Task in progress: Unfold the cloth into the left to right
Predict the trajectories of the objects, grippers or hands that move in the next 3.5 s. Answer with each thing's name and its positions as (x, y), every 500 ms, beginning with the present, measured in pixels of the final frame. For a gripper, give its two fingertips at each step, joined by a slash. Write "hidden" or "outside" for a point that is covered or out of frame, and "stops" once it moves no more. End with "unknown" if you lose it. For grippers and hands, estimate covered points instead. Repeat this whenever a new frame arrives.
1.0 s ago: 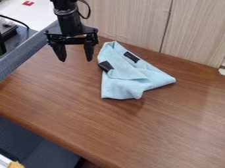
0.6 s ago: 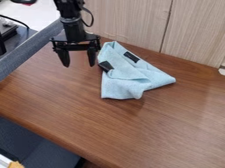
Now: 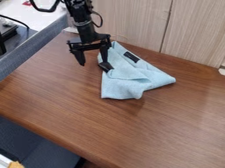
light blue cloth: (129, 73) (129, 73) (129, 73) (128, 73) (123, 71) (106, 72) (95, 75) (83, 78)
black robot gripper: (83, 66)/(105, 63) (88, 69)/(106, 68) (96, 68)/(104, 68) (95, 67)/(98, 67) (81, 58)/(85, 59) (53, 63)/(58, 64) (39, 71)/(46, 73) (26, 79)/(35, 82)

